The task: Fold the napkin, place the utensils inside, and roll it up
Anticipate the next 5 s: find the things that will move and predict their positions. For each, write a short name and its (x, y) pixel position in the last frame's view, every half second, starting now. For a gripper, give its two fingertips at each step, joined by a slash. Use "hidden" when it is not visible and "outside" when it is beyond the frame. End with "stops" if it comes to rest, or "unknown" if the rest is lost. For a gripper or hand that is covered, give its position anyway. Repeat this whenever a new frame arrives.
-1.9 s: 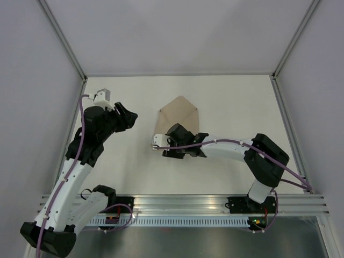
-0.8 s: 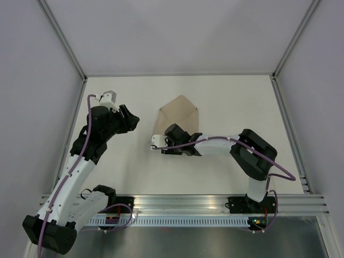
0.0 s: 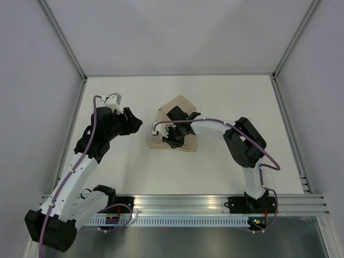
beige cloth napkin: (176, 127) (181, 127) (189, 133) (191, 135) (192, 135) (192, 136) (193, 135) stops
robot's left gripper: (133, 122)/(142, 121) (149, 133)/(156, 134) (167, 144)/(175, 150) (180, 146)/(185, 157) (185, 147)/(188, 158) (187, 153)/(187, 155) (189, 155)/(189, 156) (191, 154)/(191, 155) (194, 154)/(194, 155) (194, 156)/(195, 156) (195, 158)/(195, 158)
robot's right gripper: (173, 147)/(173, 145) (181, 148)/(181, 147) (187, 154)/(187, 153) (188, 155)/(188, 154) (188, 156)/(188, 155) (189, 156)/(189, 155) (191, 157)/(192, 154) (200, 146)/(202, 141) (212, 143)/(215, 136) (204, 157)/(205, 147) (197, 161)/(197, 152)

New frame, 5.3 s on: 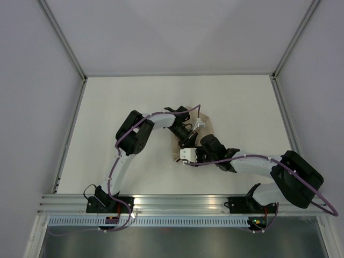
beige cloth napkin: (195, 134) (195, 134) (196, 135) (200, 137) (206, 140) (207, 141) (209, 142) (213, 143) (216, 143) stops
robot's left gripper: (194, 158)/(195, 158) (193, 156)/(194, 157) (192, 142)/(193, 143) (177, 128)/(179, 130) (192, 140)/(195, 145) (200, 157)/(201, 165) (203, 160)/(204, 162) (207, 162)/(207, 162) (208, 165)/(208, 165) (209, 166)/(209, 166) (211, 166)/(211, 166)
robot's right gripper: (196, 158)/(195, 151) (195, 158)/(195, 155) (197, 157)/(196, 154) (201, 157)/(200, 156) (205, 161)/(205, 160) (206, 161)/(206, 161) (206, 162)/(206, 161) (209, 159)/(209, 156) (218, 132)/(222, 127) (236, 138)/(242, 134) (236, 143)/(239, 142)

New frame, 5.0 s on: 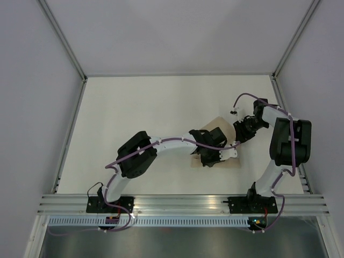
beige cloth napkin: (217, 144) (216, 146) (215, 147) (213, 147) (213, 145) (213, 145) (212, 141) (211, 137) (211, 134) (212, 137) (214, 138)
robot's left gripper: (211, 166)/(211, 166) (211, 167)/(211, 167) (210, 167)/(210, 167) (209, 165)/(209, 165) (208, 163)/(208, 163) (208, 162)/(208, 162) (207, 161)/(208, 161) (205, 148)/(206, 149) (200, 134)/(201, 135) (189, 133)/(190, 134) (197, 142)/(203, 159)
robot's right gripper: (236, 143)/(238, 142) (231, 135)/(233, 134) (224, 122)/(230, 118) (237, 108)/(244, 104) (221, 159)/(222, 147) (212, 167)/(211, 154) (210, 161)/(210, 157) (208, 152)/(208, 148) (208, 151)/(208, 149) (210, 153)/(210, 151) (211, 154)/(210, 153)

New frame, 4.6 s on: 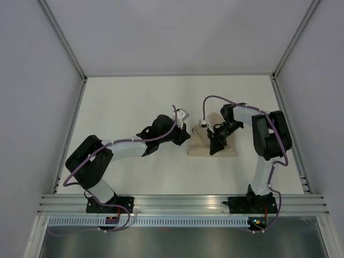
beige cloth napkin: (212, 137) (214, 138) (214, 138) (215, 138) (218, 137) (219, 139) (219, 142) (219, 145) (217, 147) (216, 145) (214, 144)
robot's left gripper: (190, 135)/(191, 136) (199, 143)/(203, 160) (202, 143)/(203, 157) (204, 153)/(204, 153) (206, 154)/(206, 154) (209, 155)/(209, 155) (209, 158)/(209, 158) (208, 162)/(208, 162) (207, 163)/(207, 163) (205, 161)/(209, 162) (197, 149)/(208, 152)
robot's right gripper: (210, 154)/(210, 152) (211, 154)/(210, 153) (210, 154)/(210, 153) (211, 155)/(211, 153) (214, 145)/(215, 140) (230, 126)/(235, 121) (231, 137)/(236, 129) (217, 162)/(217, 151) (213, 166)/(213, 156) (212, 162)/(212, 157) (210, 159)/(210, 156)

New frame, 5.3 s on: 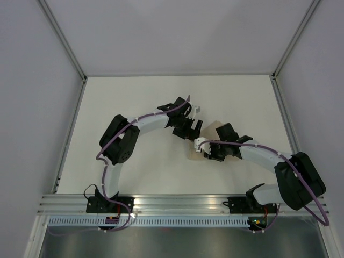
robot's left gripper: (186, 138)/(199, 143) (157, 128)/(172, 126) (156, 122)/(171, 125) (181, 129)/(194, 144) (200, 145)/(203, 161) (205, 147)/(206, 158) (205, 154)/(205, 154) (206, 154)/(206, 154) (209, 155)/(209, 155) stops
robot's right gripper: (209, 158)/(209, 155) (207, 157)/(207, 153) (206, 154)/(206, 151) (206, 153)/(206, 150) (207, 153)/(207, 152) (207, 155)/(207, 153) (208, 155)/(208, 153) (213, 148)/(213, 144) (231, 125)/(234, 120) (242, 141)/(247, 132) (221, 160)/(222, 150)

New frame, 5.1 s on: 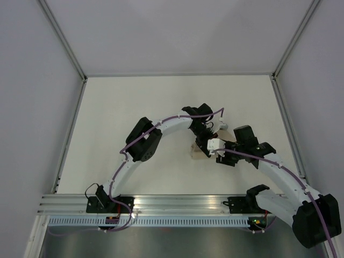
robot's left gripper: (209, 157)/(209, 157) (209, 159)/(209, 159) (207, 157)/(210, 159) (203, 153)/(209, 157) (194, 147)/(200, 152) (181, 138)/(188, 141) (179, 137)/(181, 138) (198, 148)/(201, 153) (204, 149)/(206, 156) (209, 146)/(209, 154) (210, 151)/(210, 151)
robot's right gripper: (220, 161)/(221, 150) (213, 162)/(213, 153) (212, 158)/(213, 153) (212, 158)/(212, 153) (211, 156)/(211, 152) (211, 154)/(211, 150) stops

